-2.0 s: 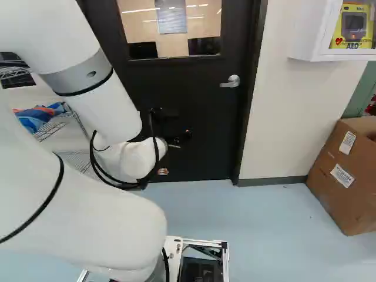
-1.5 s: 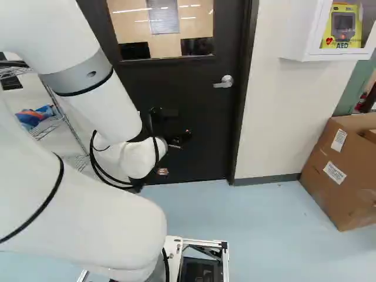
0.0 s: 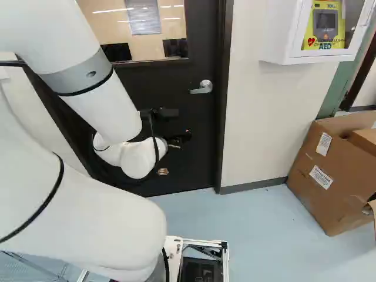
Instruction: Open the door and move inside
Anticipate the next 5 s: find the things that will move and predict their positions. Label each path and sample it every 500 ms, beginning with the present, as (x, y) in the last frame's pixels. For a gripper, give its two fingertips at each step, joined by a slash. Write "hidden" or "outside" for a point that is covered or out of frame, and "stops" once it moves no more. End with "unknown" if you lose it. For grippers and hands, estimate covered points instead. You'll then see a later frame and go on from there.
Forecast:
black robot gripper: (189, 131)/(190, 136) (190, 129)/(190, 134) (192, 118)/(192, 123) (193, 107)/(194, 112) (194, 98)/(195, 103) (195, 90)/(196, 94) (195, 85)/(196, 89) (194, 89)/(195, 94) (194, 96)/(195, 100) (195, 100)/(195, 105) (196, 102)/(197, 106)

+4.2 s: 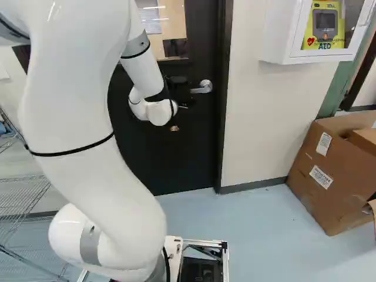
black robot gripper: (194, 99)/(194, 103) (196, 102)/(196, 106) (196, 100)/(197, 104) (197, 93)/(197, 98) (198, 86)/(199, 91) (200, 85)/(201, 89) (200, 88)/(201, 92) (201, 90)/(201, 95) (201, 97)/(202, 101) (201, 101)/(202, 106) (203, 104)/(204, 108)

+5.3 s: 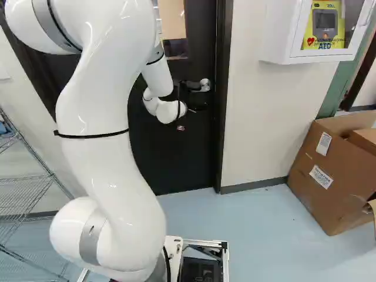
dark door with window and lever handle: (143, 89) (142, 88) (142, 87) (142, 86) (141, 86) (140, 86) (140, 85) (139, 85) (136, 84) (134, 83) (132, 82)
black robot gripper: (206, 105)/(206, 109) (203, 103)/(203, 107) (200, 102)/(200, 106) (197, 100)/(197, 104) (192, 99)/(192, 103) (186, 99)/(186, 103) (180, 100)/(180, 104) (169, 99)/(169, 102) (165, 97)/(166, 100) (163, 97)/(164, 100) (161, 96)/(162, 100)

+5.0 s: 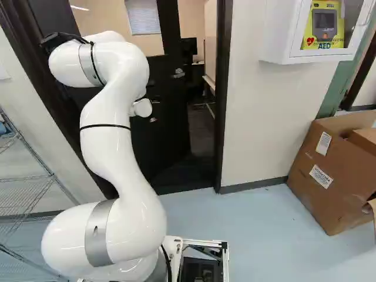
black robot gripper: (161, 96)/(162, 100) (162, 98)/(162, 101) (164, 99)/(164, 103) (166, 102)/(166, 105) (169, 105)/(169, 109) (173, 108)/(173, 112) (178, 112)/(179, 117) (183, 116)/(184, 121) (186, 117)/(187, 122) stops

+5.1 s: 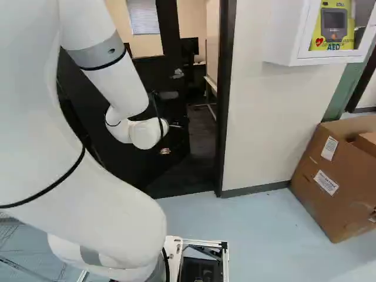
dark door with window and lever handle: (130, 83) (142, 85) (150, 88) (151, 92) (150, 95) (149, 96) (149, 96) (149, 96) (147, 95) (143, 94) (139, 92)
black robot gripper: (187, 118)/(187, 122) (187, 118)/(187, 122) (187, 118)/(187, 122) (187, 118)/(187, 122) (187, 118)/(187, 122) (187, 117)/(188, 122) (188, 117)/(188, 121) (188, 116)/(188, 120) (187, 116)/(187, 120) (184, 114)/(184, 119) (181, 112)/(181, 116)

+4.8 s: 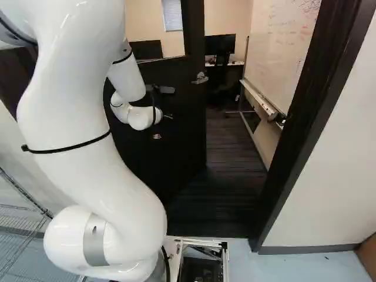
dark door with window and lever handle: (140, 93) (135, 91) (132, 90) (128, 90) (124, 89) (120, 88) (116, 88) (111, 88) (107, 88) (104, 88) (101, 88)
black robot gripper: (183, 113)/(183, 118) (178, 111)/(178, 115) (175, 108)/(175, 113) (172, 107)/(172, 111) (168, 106)/(168, 110) (164, 104)/(164, 108) (159, 103)/(159, 107) (156, 102)/(156, 106) (152, 102)/(152, 105) (149, 101)/(149, 105) (147, 101)/(147, 105)

